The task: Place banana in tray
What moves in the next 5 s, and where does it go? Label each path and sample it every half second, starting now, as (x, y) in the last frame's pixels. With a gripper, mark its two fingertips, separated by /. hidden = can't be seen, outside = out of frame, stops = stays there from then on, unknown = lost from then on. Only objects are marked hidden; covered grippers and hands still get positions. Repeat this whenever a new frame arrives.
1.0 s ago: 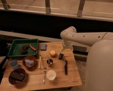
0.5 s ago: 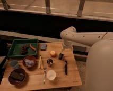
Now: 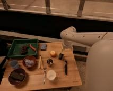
robot's right gripper: (62, 52)/(73, 50) (62, 52)/(73, 50) (62, 52)/(73, 50) (56, 53)/(66, 49) (43, 58)/(53, 52) (42, 60)/(51, 53) (41, 63)/(50, 56) (40, 64)/(48, 58) (38, 65)/(46, 58) (37, 66)/(45, 59) (39, 66)/(44, 61)

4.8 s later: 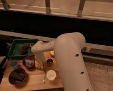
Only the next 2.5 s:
peeled banana: (40, 63) (40, 63) (38, 57) (36, 51) (33, 48) (30, 45)
robot's right gripper: (38, 67)/(44, 60) (41, 65)/(42, 63) (42, 60)/(43, 59) (40, 51)/(40, 50) (32, 45)/(33, 45) (30, 47)/(34, 43)

